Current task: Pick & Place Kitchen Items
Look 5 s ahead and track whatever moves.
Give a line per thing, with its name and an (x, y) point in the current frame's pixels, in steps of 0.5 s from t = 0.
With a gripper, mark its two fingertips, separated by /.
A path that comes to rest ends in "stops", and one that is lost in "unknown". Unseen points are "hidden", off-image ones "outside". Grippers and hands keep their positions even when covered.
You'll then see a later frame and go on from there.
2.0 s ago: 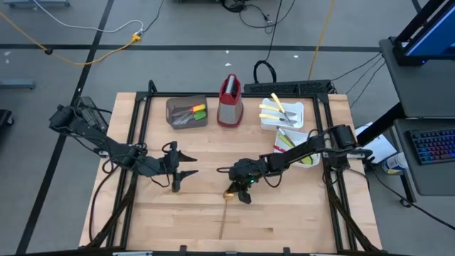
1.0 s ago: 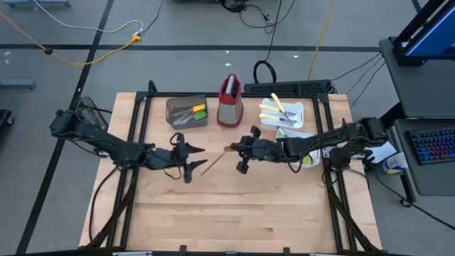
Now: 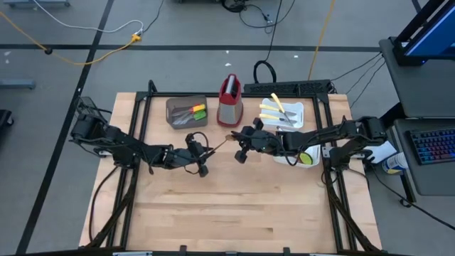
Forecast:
gold spoon: (220, 145) (222, 150) (227, 156) (232, 155) (237, 153) (243, 155) (250, 159) (263, 149) (287, 139) (290, 142) (293, 145)
robot's left gripper: (214, 149)/(215, 152) (216, 155)/(216, 155) (217, 163)/(217, 163) (223, 160)/(223, 161) stops
robot's right gripper: (232, 135)/(233, 135) (235, 143)/(236, 140) (242, 154)/(244, 146) (226, 169)/(226, 159) (228, 156)/(227, 150) (229, 153)/(229, 152) (240, 158)/(240, 157) (262, 149)/(262, 148) (281, 141)/(282, 140) (292, 143)/(292, 142) (290, 147)/(290, 146)

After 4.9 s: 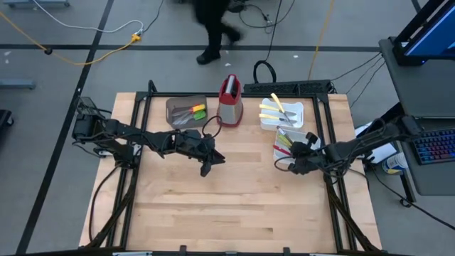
robot's left gripper: (225, 158)/(225, 161) (225, 158)/(225, 161) (225, 158)/(225, 161) (224, 156)/(223, 159) (211, 141)/(211, 145) (193, 130)/(193, 131) (167, 122)/(167, 122) (150, 121)/(151, 122) (166, 127)/(166, 127) (175, 131)/(175, 132) (176, 132)/(176, 133)
robot's right gripper: (290, 147)/(290, 147) (289, 148)/(291, 145) (285, 148)/(287, 142) (269, 142)/(272, 136) (265, 144)/(267, 138) (265, 141)/(265, 140) (272, 142)/(272, 142) (286, 143)/(286, 143) (296, 143)/(296, 143) (298, 143)/(298, 143) (292, 147)/(292, 147)

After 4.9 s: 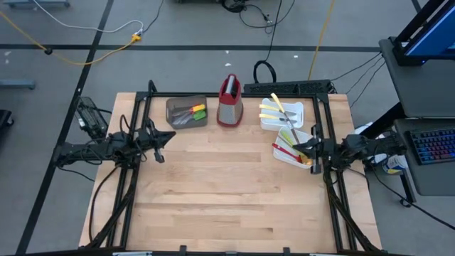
robot's right gripper: (294, 146)/(294, 146) (288, 150)/(288, 150) (286, 153)/(286, 153) stops

